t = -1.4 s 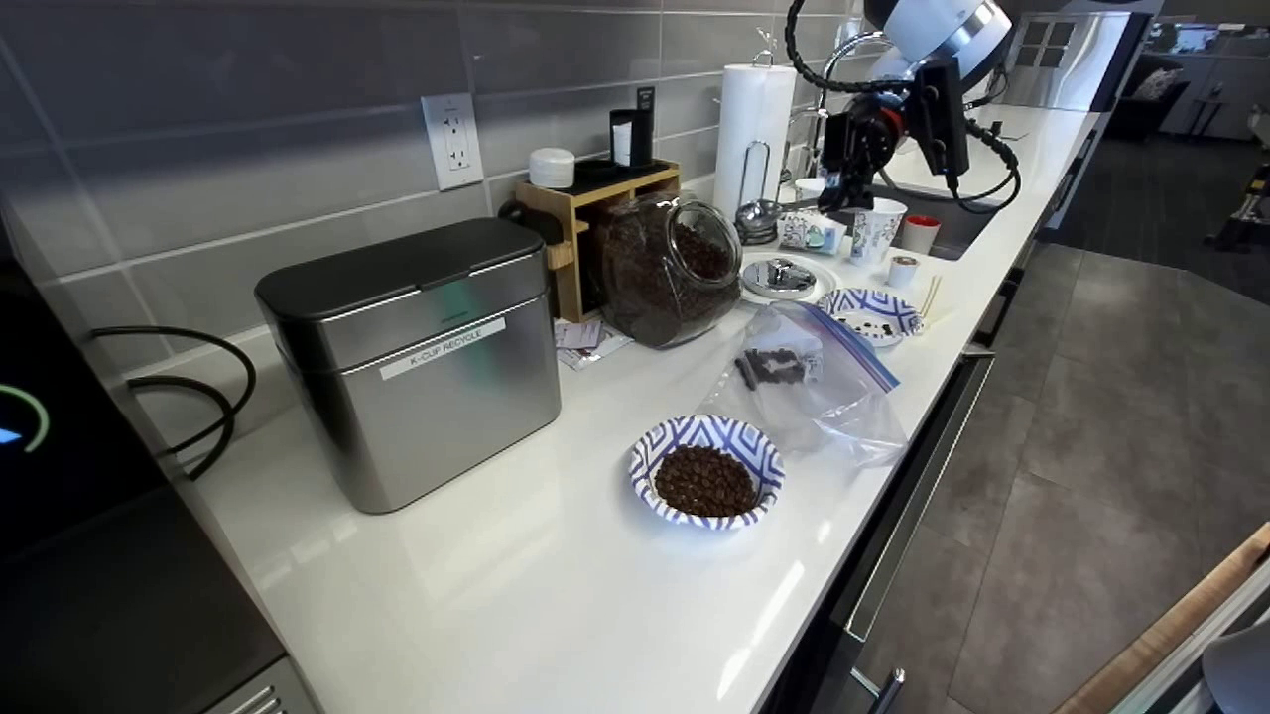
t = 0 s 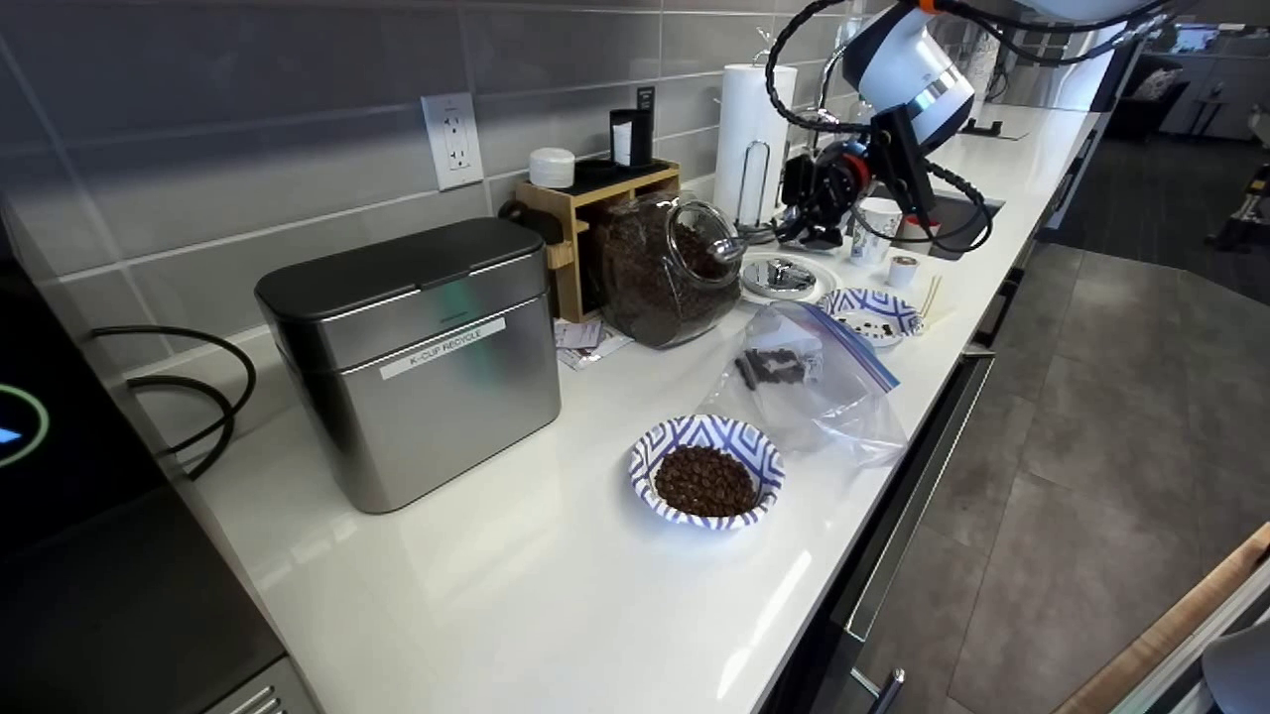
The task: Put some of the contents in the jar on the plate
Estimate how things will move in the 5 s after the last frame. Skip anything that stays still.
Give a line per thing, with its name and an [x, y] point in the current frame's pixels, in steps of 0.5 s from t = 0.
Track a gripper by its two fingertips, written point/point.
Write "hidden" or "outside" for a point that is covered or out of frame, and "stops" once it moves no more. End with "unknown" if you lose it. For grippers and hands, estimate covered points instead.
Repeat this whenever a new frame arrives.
metal scoop: [748, 236] [728, 256] [718, 262] [715, 266] [713, 267] [711, 270] stops
gripper: [782, 236]/[781, 234] [773, 247]/[772, 244] [761, 255]/[760, 252] [754, 258]/[753, 256] [753, 262]/[752, 259] [750, 264]/[749, 261] [749, 267]/[747, 265] [753, 281]/[747, 271] [766, 302]/[743, 269] [777, 301]/[741, 248] [793, 281]/[758, 224]

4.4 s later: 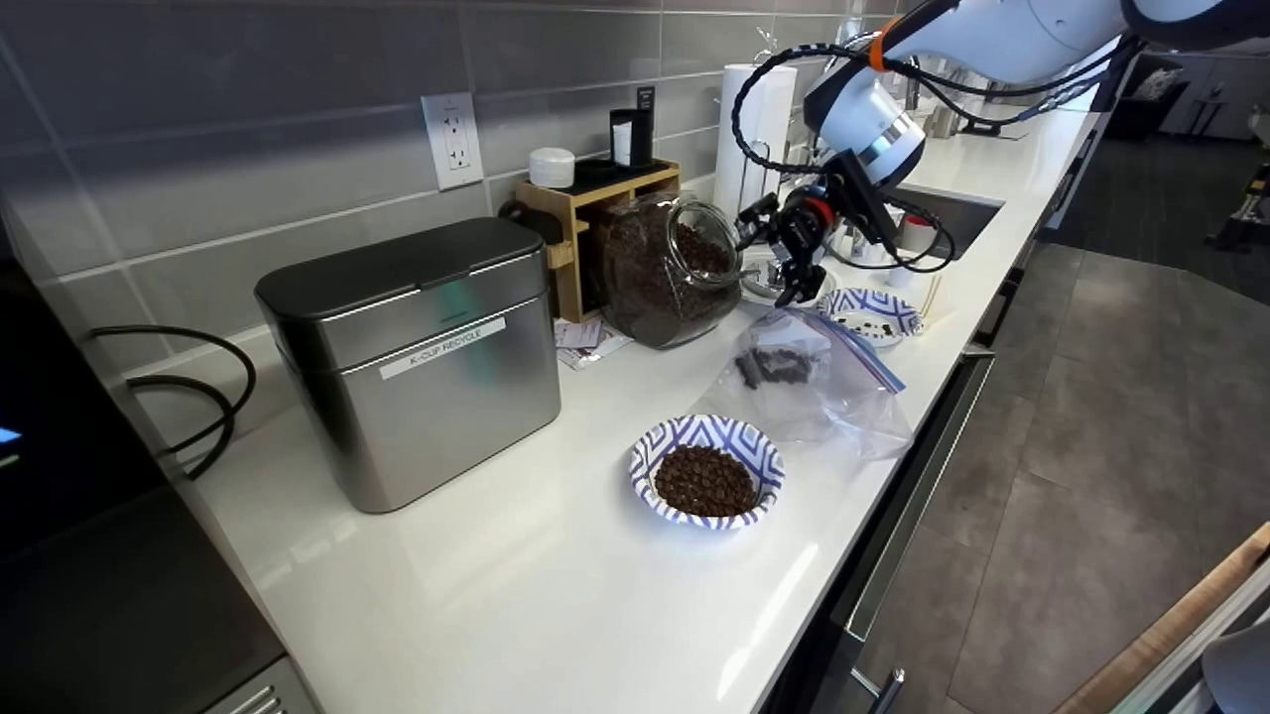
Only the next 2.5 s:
gripper: [777, 303]/[741, 250] [787, 287]/[752, 232] [817, 263]/[784, 204] [831, 235]/[812, 173] [845, 215]/[828, 163] [851, 190]/[832, 148]

